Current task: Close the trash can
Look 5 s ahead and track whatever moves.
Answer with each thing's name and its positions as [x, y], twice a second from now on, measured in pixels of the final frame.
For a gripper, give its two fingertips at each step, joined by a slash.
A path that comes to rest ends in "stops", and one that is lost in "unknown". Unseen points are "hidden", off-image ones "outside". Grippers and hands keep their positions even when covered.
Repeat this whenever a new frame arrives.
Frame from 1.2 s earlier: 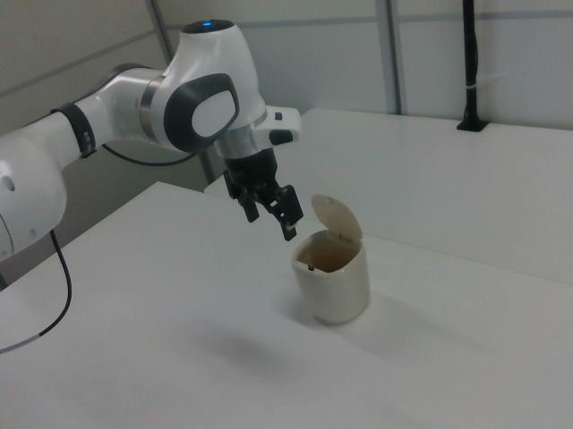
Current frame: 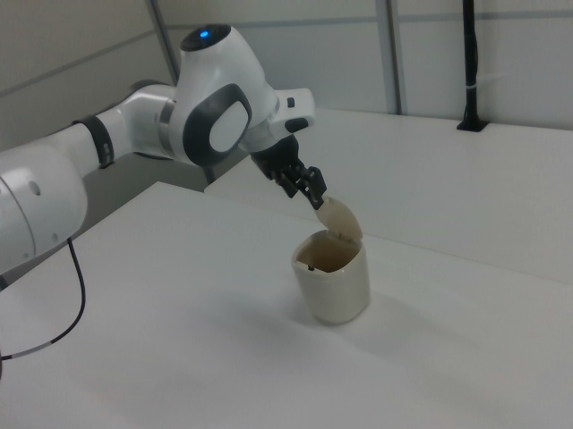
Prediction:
cream trash can lid: [337, 217] [337, 217] [337, 217] [332, 230] [328, 243] [328, 249] stops
gripper: [320, 205]/[296, 195] [328, 193]/[323, 191] [333, 190]/[332, 190] [335, 198]/[335, 198] [321, 243]/[320, 243] [316, 261]/[316, 261] [316, 261]/[316, 261] [310, 248]/[304, 246] [299, 250]/[271, 243] [302, 247]/[263, 238] [302, 248]/[263, 238]

